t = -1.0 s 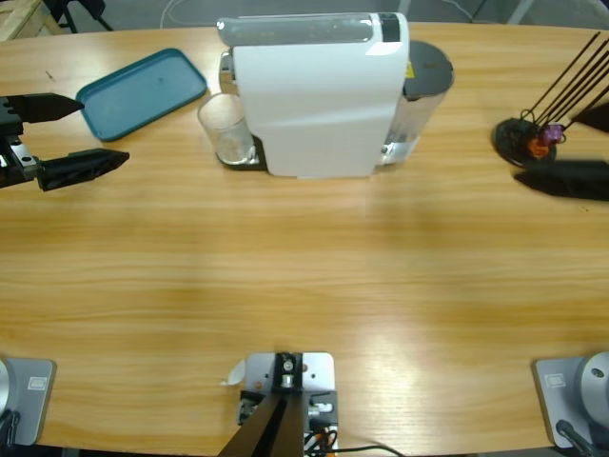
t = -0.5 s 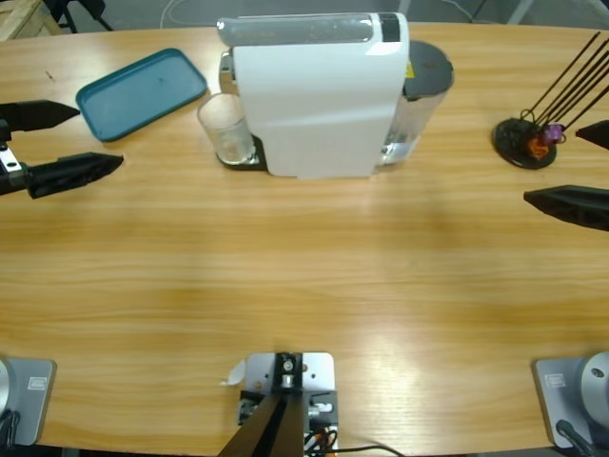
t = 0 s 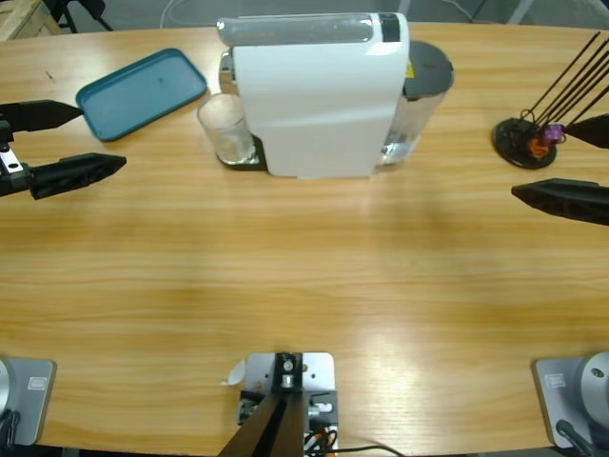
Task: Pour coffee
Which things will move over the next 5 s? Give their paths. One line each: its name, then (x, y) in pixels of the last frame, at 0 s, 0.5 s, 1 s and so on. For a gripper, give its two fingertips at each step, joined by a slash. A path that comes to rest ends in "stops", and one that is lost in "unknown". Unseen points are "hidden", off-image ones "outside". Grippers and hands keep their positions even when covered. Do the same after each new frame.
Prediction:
robot's left gripper: (58, 117)/(96, 168) (58, 113)/(96, 165) (63, 125)/(100, 177) (64, 127)/(100, 179) (65, 128)/(101, 180) (66, 117)/(103, 171) (149, 96)/(181, 144) (185, 86)/(212, 133) (196, 99)/(220, 143) (203, 103)/(224, 138) (219, 120)/(219, 120)
robot's right gripper: (547, 193)/(596, 134) (541, 200)/(589, 142) (550, 212)/(599, 144) (533, 215)/(569, 150) (535, 186)/(579, 133) (537, 182)/(583, 131) (534, 180)/(581, 131) (531, 181)/(578, 132) (520, 184)/(568, 137) stops

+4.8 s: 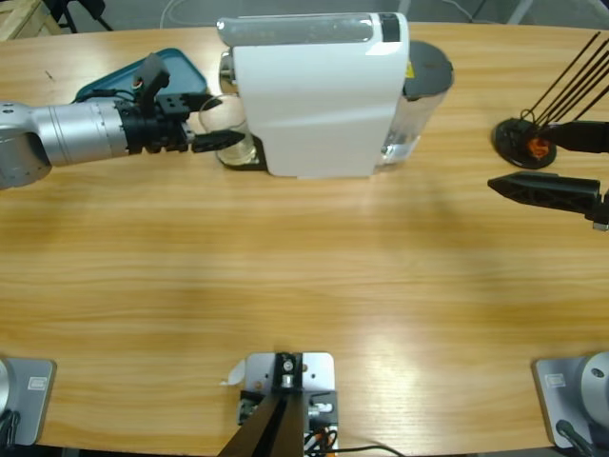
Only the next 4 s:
clear glass cup: (227, 129) (226, 131) (159, 98) (105, 68) (111, 68) (121, 75) (118, 77) stops
robot's left gripper: (212, 110)/(224, 131) (216, 122)/(216, 122) (146, 90)/(146, 90) (88, 57)/(88, 57) (99, 57)/(99, 57) (108, 67)/(108, 67) (83, 67)/(126, 75) (6, 35)/(60, 43) outside

